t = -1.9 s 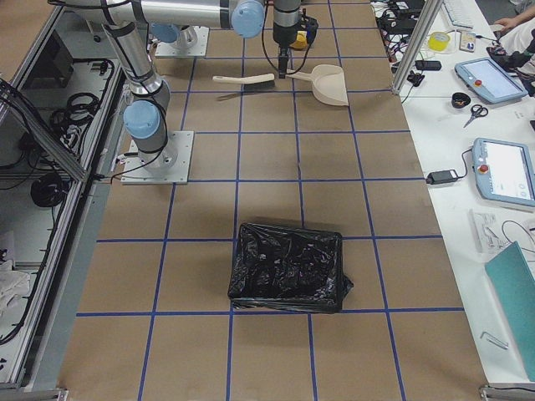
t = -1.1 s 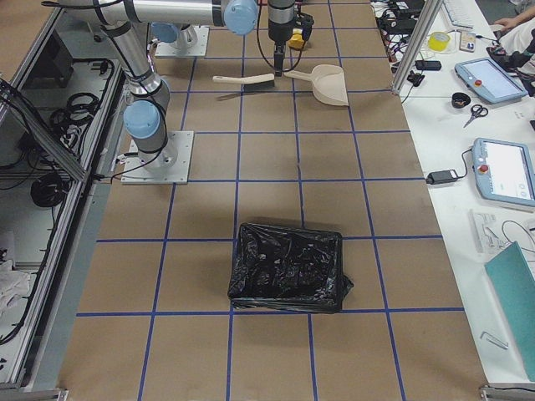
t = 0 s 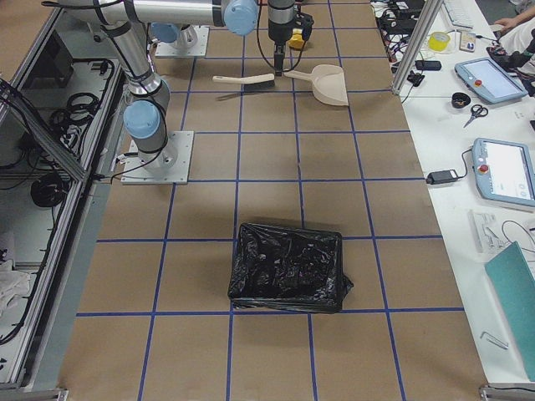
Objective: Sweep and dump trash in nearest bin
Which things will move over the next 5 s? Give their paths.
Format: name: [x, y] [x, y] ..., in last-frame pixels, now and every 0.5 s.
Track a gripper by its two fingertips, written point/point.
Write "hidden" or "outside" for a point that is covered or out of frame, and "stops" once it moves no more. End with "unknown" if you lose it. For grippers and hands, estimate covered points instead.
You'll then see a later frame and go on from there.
beige dustpan: [325, 84] [325, 84] [325, 84] [325, 84] [325, 84] [325, 84] [325, 84] [325, 84] [327, 80] [330, 74] [335, 52]
robot's left gripper: outside outside outside/[292, 2] [310, 4]/[312, 14] [319, 28]/[322, 37] [315, 51]/[317, 61] [303, 67]/[303, 78] [299, 70]/[298, 81] [298, 76]/[297, 80] [303, 65]/[302, 69] [311, 38]/[308, 41]
robot's right gripper: [280, 58]/[279, 75] [275, 60]/[273, 76] [263, 58]/[261, 74] [248, 62]/[246, 75] [238, 66]/[236, 80] [225, 70]/[225, 83] [223, 73]/[224, 85] [225, 77]/[226, 86] stops

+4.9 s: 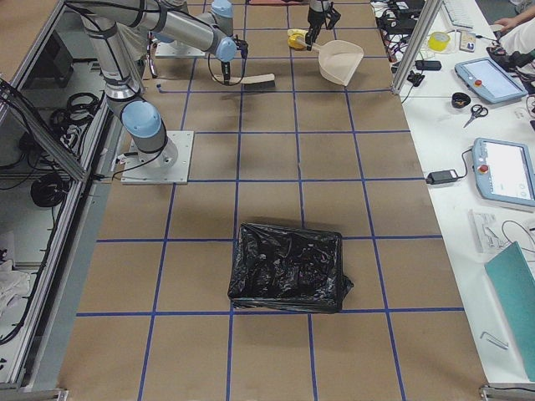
cream hand brush with black bristles: [249, 81] [252, 77] [258, 73] [271, 70] [287, 67] [292, 61] [297, 54] [302, 48] [299, 46] [296, 43] [293, 39]
beige dustpan: [337, 60] [331, 31] [322, 8] [310, 1] [301, 4] [300, 8] [299, 12] stops
robot's left gripper: [310, 47]/[307, 50] [309, 13]/[305, 16] outside outside outside outside outside stops
robot's right gripper: [226, 81]/[227, 84] [228, 77]/[229, 81] [231, 72]/[232, 76] [244, 70]/[244, 73] [261, 66]/[261, 70] [269, 66]/[269, 70] [274, 53]/[274, 56] [279, 45]/[279, 49] [279, 43]/[279, 46] [273, 39]/[273, 43] [270, 34]/[269, 38]

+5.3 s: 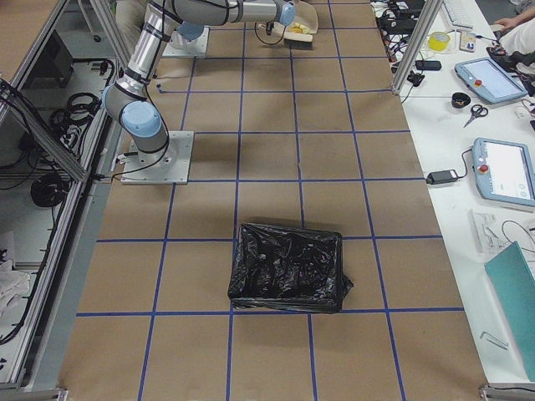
cream hand brush with black bristles: [292, 37] [289, 29] [287, 23] [285, 17] [283, 12] [290, 11] [301, 20] [313, 41] [297, 54] [280, 68] [267, 78]
beige dustpan: [298, 16] [298, 16] [297, 16] [297, 16] [297, 16] [298, 14] [300, 9] [304, 0] hidden hidden hidden
yellow sponge piece: [297, 31] [299, 24] [300, 23] [300, 24] [300, 25] [302, 23] [304, 16] [306, 3] hidden hidden hidden
golden bread piece: [301, 28] [306, 22] [307, 21] [307, 22] [307, 22] [308, 21] [311, 14] [314, 2] hidden hidden hidden
robot's right gripper: [270, 31]/[269, 35] [268, 23]/[267, 27] [264, 16]/[263, 20] [257, 11]/[256, 16] [258, 4]/[257, 9] [262, 2]/[261, 6] [279, 14]/[278, 18] [289, 38]/[288, 42] [275, 55]/[275, 59] [251, 70]/[250, 74] [241, 73]/[241, 76]

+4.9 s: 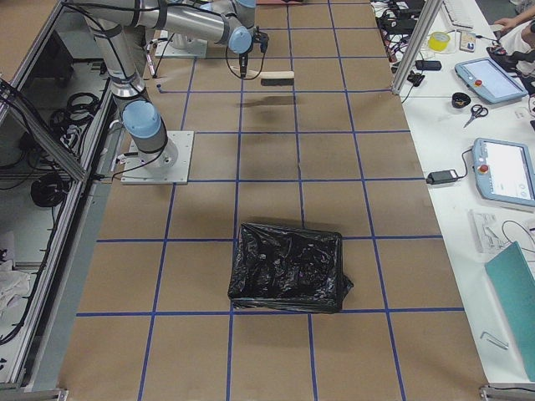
cream hand brush with black bristles: [268, 78] [264, 80] [260, 82] [256, 83] stops
beige dustpan: hidden hidden hidden hidden hidden hidden hidden hidden [329, 0] [336, 6] [346, 15]
robot's left gripper: outside outside outside outside outside outside outside outside outside outside [320, 6]/[319, 9]
robot's right gripper: [244, 73]/[243, 77] [238, 75]/[238, 79] [237, 79]/[237, 83] [234, 79]/[234, 83] [229, 79]/[228, 82] [230, 80]/[230, 84] [230, 81]/[230, 85] [230, 80]/[229, 84] stops

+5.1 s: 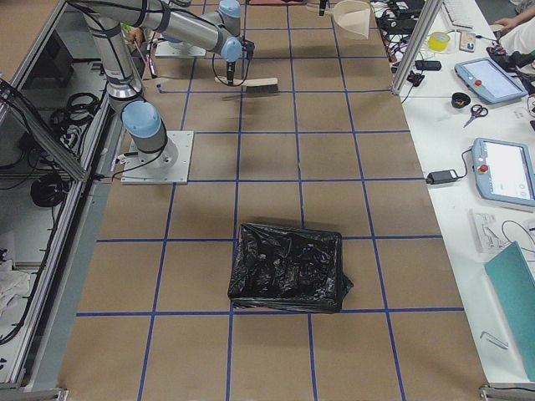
beige dustpan: [349, 18] [345, 40] [340, 60] [333, 74] [329, 77] [325, 81] [322, 84] stops
robot's left gripper: [320, 14]/[319, 17] [318, 38]/[318, 41] [312, 54]/[312, 58] [305, 67]/[305, 71] [296, 74]/[295, 78] [292, 74]/[291, 79] [295, 75]/[295, 79] [296, 76]/[295, 80] [296, 72]/[295, 81] [297, 54]/[296, 66] [285, 30]/[284, 41]
robot's right gripper: [232, 76]/[231, 84] [235, 64]/[234, 77] [239, 62]/[238, 76] [247, 49]/[246, 64] [265, 52]/[265, 68] [275, 62]/[275, 78] [283, 61]/[284, 77] [285, 60]/[286, 76] [285, 60]/[286, 76] [291, 61]/[292, 77] [294, 61]/[295, 77]

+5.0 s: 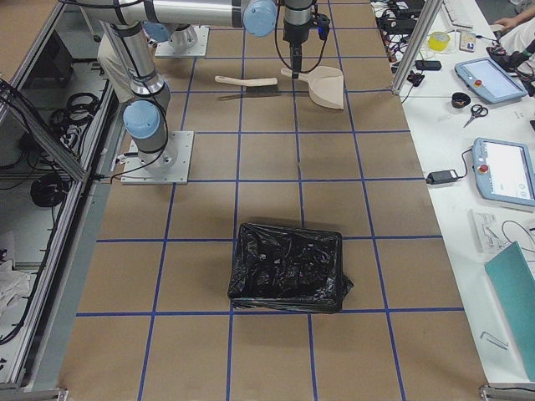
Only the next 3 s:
robot's left gripper: [285, 30]/[284, 41] [281, 9]/[280, 20] outside outside outside stops

